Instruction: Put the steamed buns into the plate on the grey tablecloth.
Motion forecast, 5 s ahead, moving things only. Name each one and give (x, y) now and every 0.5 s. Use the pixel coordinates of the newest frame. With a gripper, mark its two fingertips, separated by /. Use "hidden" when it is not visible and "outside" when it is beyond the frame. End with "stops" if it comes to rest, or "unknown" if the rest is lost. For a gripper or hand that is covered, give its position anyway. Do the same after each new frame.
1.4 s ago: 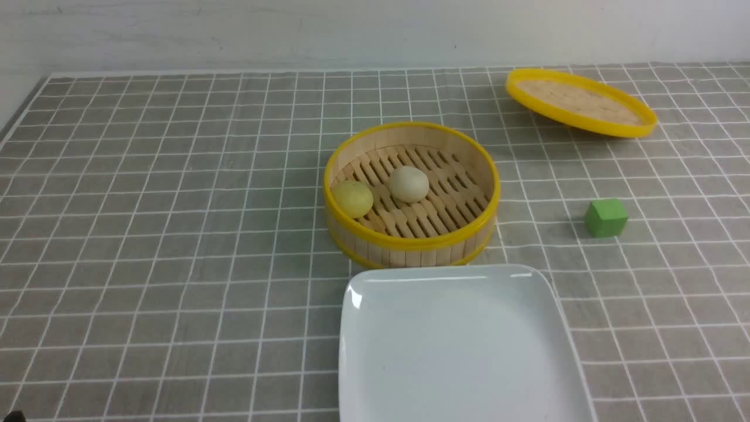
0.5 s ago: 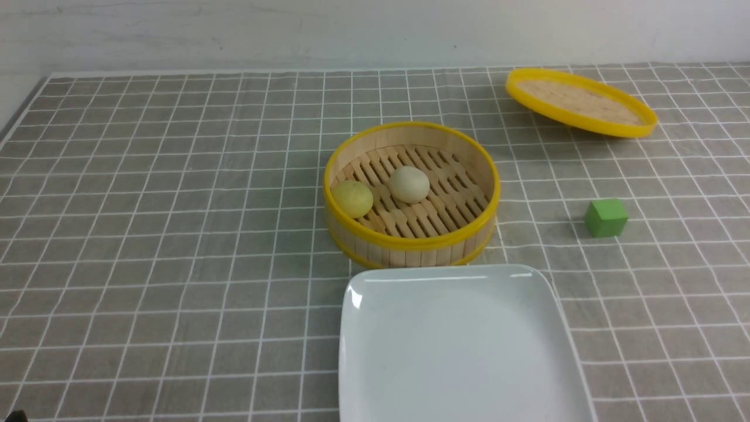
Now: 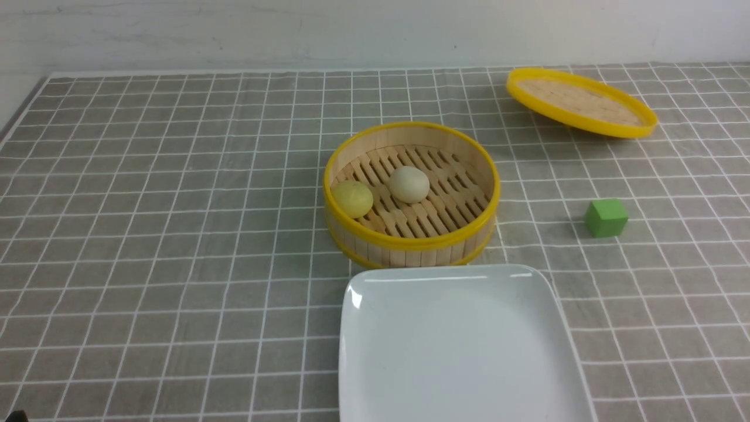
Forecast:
yellow steamed bun: (353, 199) (353, 199) (353, 199) (353, 199) (353, 199) (353, 199) (353, 199) (363, 190) (361, 139) (383, 267) (402, 363)
robot's left gripper: outside outside/(86, 409) (70, 380)/(65, 361) outside (196, 256)/(198, 255) (285, 216)/(320, 218) (335, 180)/(374, 189) (356, 204)/(368, 207) (347, 80)/(348, 80) (351, 315)/(354, 315) (385, 349)/(406, 349)
robot's right gripper: outside (735, 417)/outside (746, 417)/outside outside (629, 323)/(643, 319) (606, 339)/(635, 328) stops

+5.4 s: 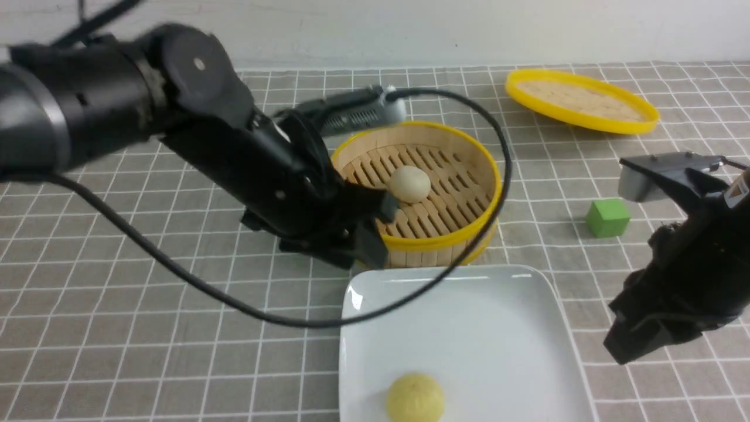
white steamed bun: (409, 184) (409, 184) (410, 185) (472, 144) (515, 188) (519, 309) (520, 358) stops
robot's left gripper: (356, 263)/(385, 262) (267, 194)/(268, 194) (266, 196)/(267, 196) (264, 199)/(265, 198) (262, 198)/(264, 198) (262, 196)/(265, 196) (262, 196)/(265, 196) (261, 197)/(266, 196) (260, 197)/(267, 196) (245, 201)/(252, 201) (238, 180)/(238, 180)
robot's right gripper: (611, 352)/(626, 346) (489, 253)/(498, 249) (399, 186)/(427, 172) (453, 104)/(456, 103) (528, 339)/(534, 336) (501, 318)/(541, 294) outside (732, 274)/(733, 274) (730, 274)/(731, 273) (714, 321)/(715, 319) outside

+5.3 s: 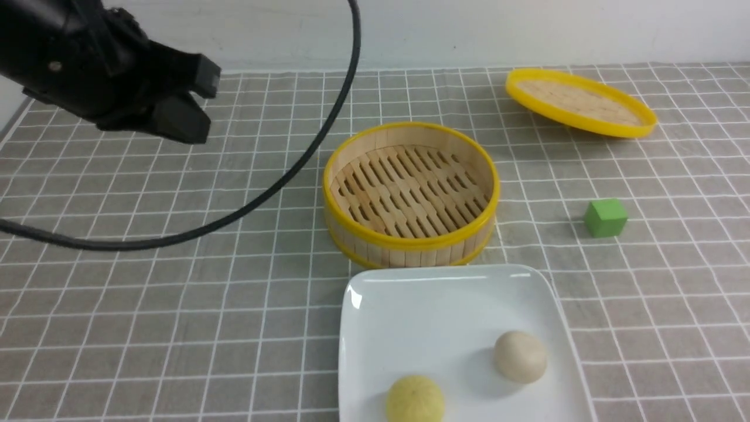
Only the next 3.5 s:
robot's left gripper: (204, 133)/(204, 133) outside (72, 266)/(72, 266) (77, 310)/(78, 310) (27, 386)/(31, 386) outside stops

